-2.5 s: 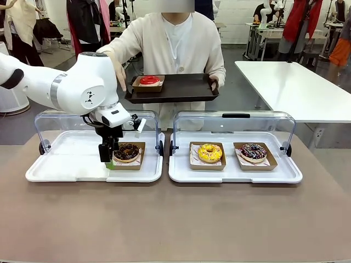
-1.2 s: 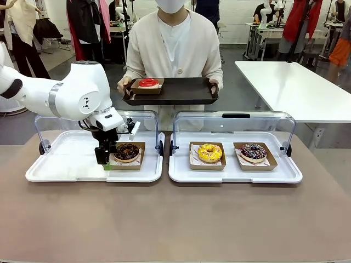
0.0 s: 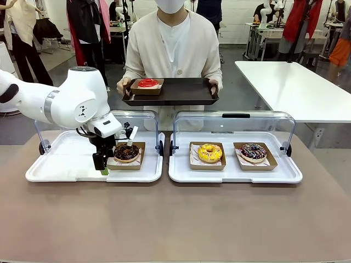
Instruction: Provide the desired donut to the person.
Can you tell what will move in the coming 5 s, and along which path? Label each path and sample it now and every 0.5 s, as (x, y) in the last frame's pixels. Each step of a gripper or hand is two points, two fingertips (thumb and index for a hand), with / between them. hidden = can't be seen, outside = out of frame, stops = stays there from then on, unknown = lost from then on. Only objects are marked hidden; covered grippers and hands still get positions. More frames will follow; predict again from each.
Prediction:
chocolate donut in cardboard box: (126, 155) (126, 155) (126, 155) (122, 153) (112, 152) (102, 129) (94, 98) (96, 96) (95, 96) (95, 96) (112, 85)
red donut in cardboard box: (148, 86) (148, 86) (148, 86) (148, 86) (148, 85) (147, 85) (146, 83) (144, 81) (139, 89) stops
black serving tray: (171, 91) (171, 91) (171, 91) (171, 91) (171, 91) (170, 90) (170, 88) (170, 87) (166, 95) stops
hand on the left: (129, 82)/(125, 94) (129, 82)/(125, 94) (129, 82)/(125, 94) (129, 82)/(125, 94) (129, 81)/(125, 93) (128, 80)/(125, 92) (128, 79)/(124, 90) (124, 77)/(120, 88) (114, 83)/(110, 95) (112, 84)/(109, 97) (111, 84)/(109, 97)
hand on the right: (210, 81)/(212, 94) (210, 81)/(212, 94) (210, 81)/(212, 94) (210, 81)/(212, 94) (210, 81)/(212, 93) (210, 79)/(212, 91) (210, 78)/(212, 90) (211, 76)/(214, 88) (214, 83)/(217, 98) stops
robot's left gripper: (106, 174)/(111, 158) (110, 172)/(112, 167) (111, 168)/(111, 167) (111, 168)/(111, 167) (97, 161)/(97, 161) (71, 141)/(71, 140) (68, 105)/(68, 104) (70, 103)/(70, 103) (69, 103)/(70, 102) (69, 103)/(70, 103) (71, 94)/(71, 94)

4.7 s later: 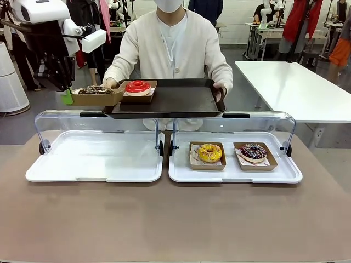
chocolate donut in cardboard box: (95, 96) (123, 78) (150, 60) (177, 58) (187, 71) (190, 85) (186, 89) (183, 93) (182, 94) stops
hand on the left: (111, 84)/(109, 97) (110, 84)/(109, 97) (109, 84)/(109, 98) (108, 84)/(109, 98) (108, 84)/(109, 99) (106, 85)/(108, 100) (106, 86)/(108, 100) (105, 86)/(108, 100) stops
robot's left gripper: (69, 103)/(70, 103) (75, 68)/(75, 68) (125, 45)/(125, 44) (161, 64)/(161, 63) (173, 79)/(173, 79) (176, 93)/(176, 93) (171, 97)/(171, 97) (165, 103)/(169, 92) (164, 102)/(169, 89) (164, 101)/(169, 88) (150, 96)/(162, 85)

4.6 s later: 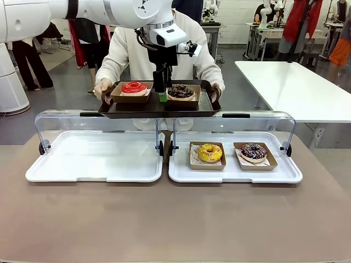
chocolate donut in cardboard box: (181, 95) (180, 96) (181, 93) (192, 88) (217, 82) (240, 77) (250, 73) (261, 76) (273, 80) (289, 87) (294, 90)
red donut in cardboard box: (133, 91) (132, 93) (134, 90) (147, 86) (176, 84) (211, 83) (240, 82) (262, 86) (279, 92) (296, 99) (301, 101)
black serving tray: (161, 99) (161, 99) (162, 97) (174, 92) (201, 87) (229, 83) (249, 80) (265, 83) (280, 88) (296, 94) (301, 97)
hand on the left: (105, 87)/(108, 101) (104, 89)/(108, 103) (106, 86)/(110, 99) (122, 83)/(126, 95) (157, 83)/(160, 93) (202, 85)/(207, 93) (243, 86)/(243, 93) (273, 93)/(269, 97) (293, 99)/(289, 104) (311, 106)/(307, 111) (316, 107)/(312, 112)
hand on the right: (213, 86)/(213, 100) (213, 86)/(212, 101) (212, 84)/(213, 98) (218, 79)/(220, 91) (233, 73)/(238, 83) (248, 68)/(245, 73) (246, 64)/(242, 68) (251, 68)/(246, 71) (263, 71)/(257, 74) (278, 78)/(271, 81) (282, 82)/(276, 84)
robot's left gripper: (164, 101)/(169, 88) (140, 95)/(154, 83) (78, 108)/(99, 93) (48, 126)/(68, 108) (44, 128)/(65, 110) (44, 128)/(65, 110) (45, 134)/(67, 116) (22, 155)/(41, 131) outside/(3, 129) outside outside

